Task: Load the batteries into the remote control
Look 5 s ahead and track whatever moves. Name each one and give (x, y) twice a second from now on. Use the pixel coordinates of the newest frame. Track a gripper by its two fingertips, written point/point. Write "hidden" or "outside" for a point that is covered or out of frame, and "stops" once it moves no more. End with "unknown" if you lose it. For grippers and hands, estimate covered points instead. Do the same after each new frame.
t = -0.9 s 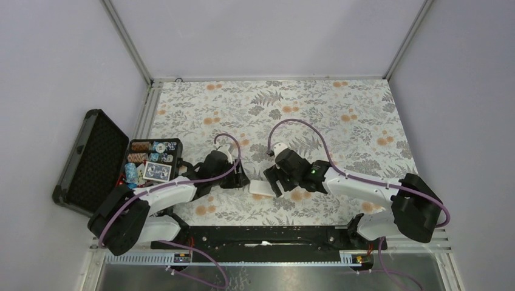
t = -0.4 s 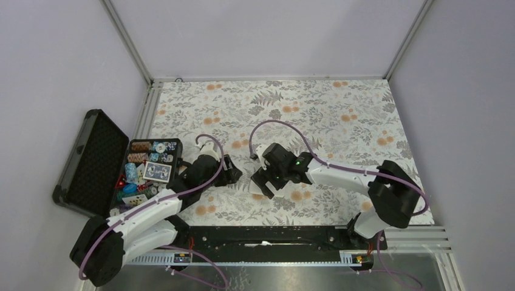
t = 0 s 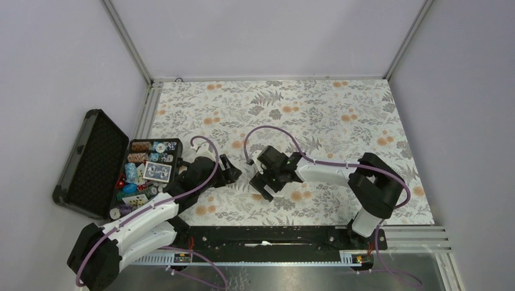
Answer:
white remote control: (265, 189) (265, 189) (266, 188) (266, 189) (268, 182) (269, 182) (266, 174) stops
robot's left gripper: (227, 175)/(240, 171) (228, 179)/(242, 175) (230, 181)/(243, 177) (234, 179)/(247, 175) (245, 172)/(257, 171) (258, 166)/(264, 167) (265, 165)/(264, 167) stops
robot's right gripper: (265, 197)/(277, 181) (265, 197)/(277, 182) (266, 195)/(275, 186) (268, 198)/(277, 191) (270, 185)/(279, 181) (270, 183)/(277, 181) (268, 179)/(272, 178) stops

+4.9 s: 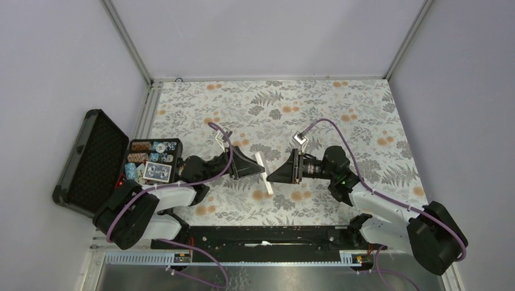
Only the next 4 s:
robot's left gripper: (266, 166)/(264, 167) (265, 166)/(266, 167) (264, 164)/(270, 164) (262, 164)/(272, 163) (267, 168)/(278, 167) (267, 170)/(278, 169) (263, 170)/(281, 169) (258, 161)/(278, 160) (239, 157)/(260, 157)
robot's right gripper: (267, 178)/(268, 178) (272, 183)/(278, 181) (280, 177)/(292, 173) (289, 175)/(304, 172) (289, 175)/(305, 172) (289, 175)/(305, 172) (291, 173)/(308, 170) (292, 169)/(311, 165) (298, 162)/(318, 159)

